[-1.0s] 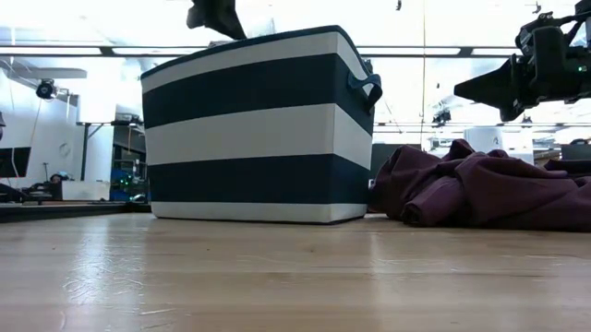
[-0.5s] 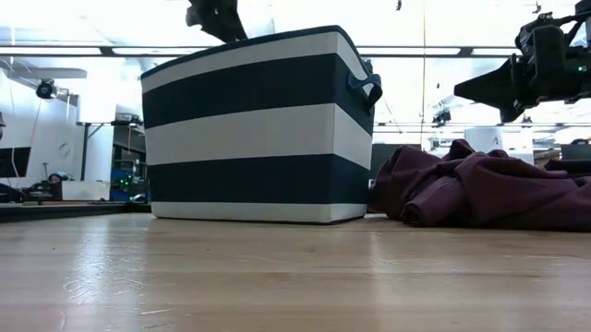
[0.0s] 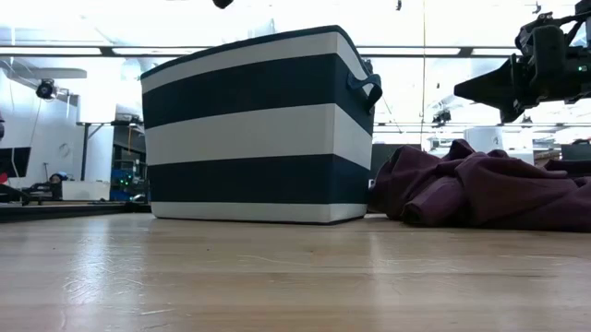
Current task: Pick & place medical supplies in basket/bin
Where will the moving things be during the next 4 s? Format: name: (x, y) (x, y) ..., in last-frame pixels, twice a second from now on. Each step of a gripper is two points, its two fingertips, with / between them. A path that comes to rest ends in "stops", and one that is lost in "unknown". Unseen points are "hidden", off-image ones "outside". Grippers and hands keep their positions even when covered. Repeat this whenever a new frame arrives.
left gripper: (223, 6)/(225, 2) (139, 38)/(132, 35) (145, 57)/(135, 59) (151, 76)/(137, 82) (156, 92)/(142, 99) (159, 110)/(146, 115) (159, 127)/(146, 130) (158, 134)/(144, 137) (158, 135)/(144, 137)
right gripper: (454, 90)/(502, 120) (454, 90)/(501, 119) (461, 83)/(496, 117) (467, 75)/(491, 115) stops

